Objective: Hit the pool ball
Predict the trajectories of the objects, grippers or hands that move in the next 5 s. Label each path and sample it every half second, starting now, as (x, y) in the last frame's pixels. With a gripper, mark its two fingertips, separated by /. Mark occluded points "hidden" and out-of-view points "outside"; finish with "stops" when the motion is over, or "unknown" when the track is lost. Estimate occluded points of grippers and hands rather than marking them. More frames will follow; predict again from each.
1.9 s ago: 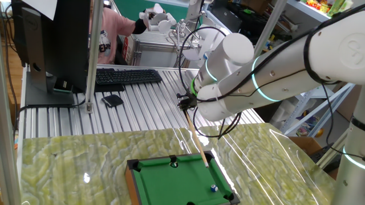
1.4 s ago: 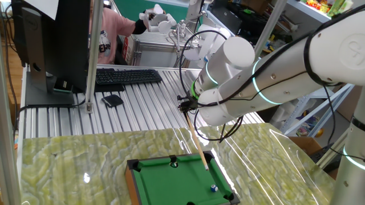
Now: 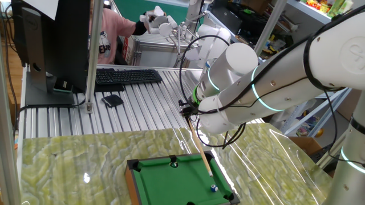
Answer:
wooden pool cue: (198, 145) (197, 148) (197, 151) (198, 152) (201, 153) (202, 155) (202, 157) (204, 159) (205, 159) (209, 153) (209, 149)
blue and white pool ball: (214, 188) (214, 188) (214, 188) (215, 189) (216, 190) (216, 191) (215, 193) stops
gripper: (183, 115)/(186, 115) (183, 117)/(186, 117) (182, 120)/(185, 119) (182, 122)/(186, 121) (185, 122)/(188, 121) (186, 124)/(189, 123) (185, 125)/(188, 125) (186, 128)/(190, 127) (187, 129)/(191, 128) (189, 126)/(193, 125) (192, 123)/(195, 122)

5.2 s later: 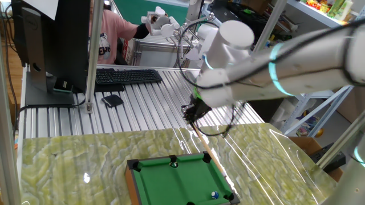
wooden pool cue: (208, 148) (207, 147) (206, 145) (205, 147) (202, 153) (201, 158) (199, 164) (195, 168) (191, 173) (189, 174) (188, 174)
gripper: (189, 123)/(192, 122) (188, 123)/(192, 123) (186, 122)/(189, 122) (184, 122)/(188, 122) (182, 128)/(186, 127) (181, 133)/(185, 133) (181, 138)/(185, 138) (178, 141)/(182, 141) (176, 144)/(180, 144) stops

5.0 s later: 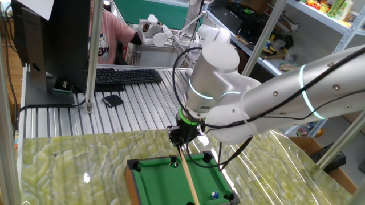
wooden pool cue: (188, 174) (188, 175) (190, 175) (202, 174) stops
gripper: (174, 146)/(178, 146) (174, 147)/(178, 147) (175, 148)/(179, 148) (174, 148)/(179, 148) (174, 148)/(179, 148) (174, 148)/(179, 148) (174, 148)/(179, 147) (180, 142)/(185, 142) (181, 142)/(186, 141) stops

